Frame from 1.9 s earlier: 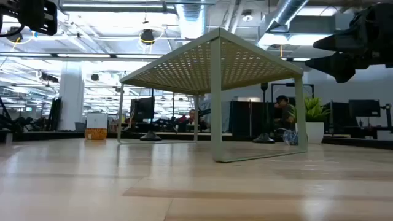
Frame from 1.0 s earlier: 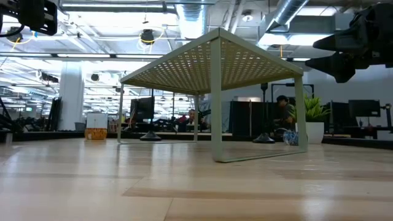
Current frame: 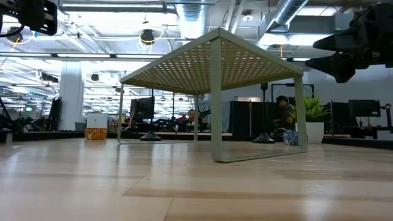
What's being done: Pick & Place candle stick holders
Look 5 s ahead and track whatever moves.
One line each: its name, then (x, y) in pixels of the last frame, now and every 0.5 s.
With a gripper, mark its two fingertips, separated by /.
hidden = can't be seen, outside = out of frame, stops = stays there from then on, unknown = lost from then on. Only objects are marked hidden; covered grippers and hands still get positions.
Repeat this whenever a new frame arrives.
left gripper: outside outside outside (93, 20)/(80, 0) (101, 27)/(91, 0) outside (141, 3)/(155, 0) (145, 20)/(157, 15) (144, 50)/(154, 44) (140, 75)/(150, 69) (147, 91)/(156, 84)

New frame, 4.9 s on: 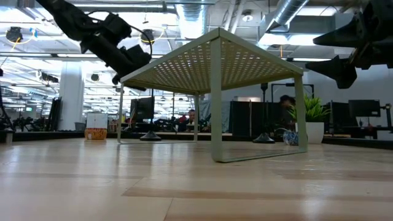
black candlestick holder: (152, 113) (151, 112) (150, 112) (156, 86) (170, 55) (192, 35) (188, 38) (190, 39) (192, 38) (193, 38) (195, 40)
left gripper: (146, 90)/(156, 83) (149, 93)/(155, 88) (152, 96)/(154, 93) (156, 75)/(159, 72) (169, 46)/(172, 44) (192, 24)/(195, 20) (190, 32)/(193, 28) (192, 36)/(196, 33) (195, 35)/(198, 32) (196, 36)/(199, 33) (197, 38)/(200, 34)
right gripper: (305, 66)/(313, 41) (305, 66)/(313, 41) (305, 66)/(313, 41) (304, 66)/(312, 41) (303, 66)/(310, 43) (301, 68)/(306, 47) stops

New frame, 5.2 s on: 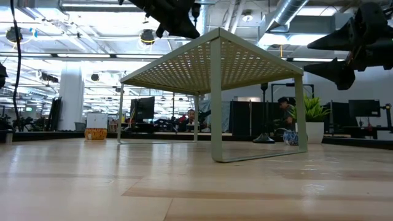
left gripper: (197, 39)/(200, 36) (195, 37)/(203, 30) (174, 16)/(182, 6) (158, 16)/(166, 7) (149, 21)/(157, 12) stops
right gripper: (301, 68)/(306, 47) (301, 68)/(306, 47) (307, 38)/(309, 3) (320, 29)/(317, 3) (320, 23)/(306, 10) (304, 38)/(289, 32) (282, 80)/(267, 76) (276, 93)/(261, 91) (271, 104)/(256, 103) (268, 111)/(254, 109) (267, 112)/(256, 111)

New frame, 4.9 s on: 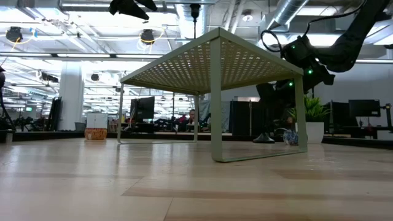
black candlestick holder: (264, 114) (264, 114) (248, 83) (232, 52) (220, 28) (218, 33) (216, 36) (212, 37) stops
right gripper: (268, 112)/(255, 110) (264, 112)/(260, 111) (248, 79)/(244, 76) (231, 45)/(228, 41) (218, 20)/(215, 15) (215, 28)/(213, 24) (213, 33)/(211, 29) (211, 36)/(209, 33) (212, 37)/(208, 33) (213, 37)/(208, 34) (225, 38)/(220, 33)

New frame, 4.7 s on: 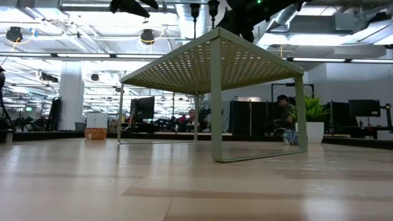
blue and white patterned candle holder: (292, 138) (292, 138) (292, 138) (292, 138) (292, 138) (292, 138) (292, 129) (289, 109) (286, 89) (272, 64) (257, 46)
right gripper: (213, 37)/(208, 34) (233, 38)/(229, 32) (260, 48)/(255, 42) (303, 95)/(287, 91) (301, 121)/(281, 119) (298, 131)/(281, 130) (294, 126)/(282, 127) (292, 106)/(279, 107) (289, 86)/(277, 87) (273, 60)/(263, 62) (256, 41)/(247, 43)

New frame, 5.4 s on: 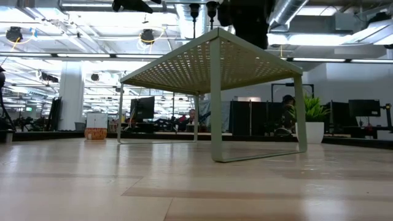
left gripper: (154, 12)/(161, 3) (154, 12)/(161, 3) (154, 12)/(161, 3) (148, 22)/(157, 15) (129, 50)/(142, 47) (102, 87)/(122, 87) (90, 103)/(113, 103) (82, 118)/(106, 118) (86, 123)/(109, 123) (85, 131)/(108, 132) (84, 136)/(106, 136)
right gripper: (249, 52)/(241, 53) (249, 52)/(240, 54) (252, 52)/(238, 53) (251, 42)/(240, 30) (257, 26)/(249, 10) (268, 8)/(262, 2) (270, 4)/(264, 0) (270, 3)/(264, 0) (270, 4)/(264, 0) (271, 6)/(264, 0) (270, 8)/(263, 0)

